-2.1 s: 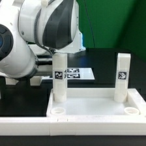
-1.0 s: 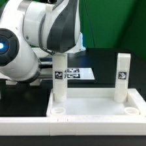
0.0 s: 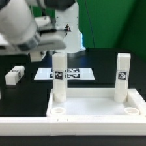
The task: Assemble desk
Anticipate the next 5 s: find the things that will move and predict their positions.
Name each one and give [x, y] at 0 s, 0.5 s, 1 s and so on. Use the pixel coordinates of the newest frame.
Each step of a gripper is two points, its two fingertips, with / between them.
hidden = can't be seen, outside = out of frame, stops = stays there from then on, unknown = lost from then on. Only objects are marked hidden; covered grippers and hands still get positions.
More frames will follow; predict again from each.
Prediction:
white desk leg: [39, 53] [51, 48] [63, 43] [70, 40] [80, 43] [106, 54] [114, 61] [120, 63] [128, 70] [130, 75] [133, 79]
gripper: [31, 57]/[40, 56] [48, 35]/[58, 34] [53, 38]/[63, 38] [65, 28]/[77, 28] [75, 31]/[88, 30] [105, 41]/[118, 40] [108, 46]/[121, 46] [114, 49]/[127, 49] [121, 56]/[135, 56] [127, 64]/[141, 64] [128, 66]/[142, 66]

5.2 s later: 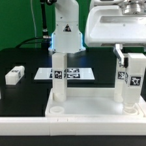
white desk leg: [134, 81] [135, 83] [136, 85] [137, 85] [137, 85] [137, 85] [137, 85] [137, 85] [137, 85] [137, 85] [135, 85]
gripper: [128, 67]/[142, 67] [130, 68]/[144, 68] [131, 72]/[145, 72] [128, 72]/outside [123, 72]/outside [123, 72]/outside [120, 63]/outside [119, 66]/outside [126, 73]/outside [134, 74]/outside [131, 73]/[145, 76]

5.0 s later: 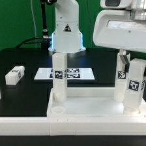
white desk leg: [135, 85] [132, 85] [130, 85] [128, 85] [126, 86] [125, 87] [123, 87] [121, 86] [124, 86] [128, 87] [133, 87]
white desk top: [94, 103] [93, 104] [93, 104] [93, 104] [93, 104] [93, 104] [89, 103] [83, 102] [85, 103] [89, 103] [93, 104]
gripper: [131, 73]/[145, 76] [125, 74]/[135, 77] [124, 74]/[130, 77] [123, 72]/outside [118, 74]/outside [103, 78]/[135, 79] [105, 76]/[137, 77] [114, 77]/[130, 77] [116, 77]/[131, 79] [117, 76]/[126, 80] [127, 75]/[132, 80]

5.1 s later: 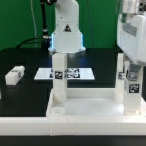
gripper: [127, 75]/[132, 79] [128, 74]/[133, 79] [123, 71]/outside [119, 72]/outside [127, 73]/[143, 76] [128, 74]/[140, 78] [133, 75]/[136, 79] [134, 74]/[136, 80] [128, 73]/outside [120, 75]/outside [125, 78]/outside

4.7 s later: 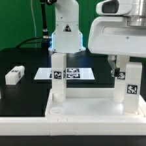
gripper: [120, 77]/outside [129, 78]/[143, 80] [130, 78]/[140, 81] [136, 77]/[138, 82] [131, 77]/outside [127, 78]/outside [123, 78]/outside [129, 79]/[145, 81] [128, 78]/[135, 82] [128, 78]/[129, 82] [128, 76]/outside

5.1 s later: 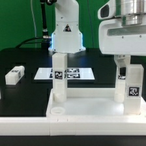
gripper: [127, 76]/outside [117, 77]/outside [121, 78]/[145, 79] [122, 78]/[134, 80] [125, 76]/[128, 80] [128, 75]/[128, 80] [127, 74]/outside [119, 76]/outside [123, 77]/[144, 80] [125, 77]/[137, 80] [128, 77]/[131, 81]

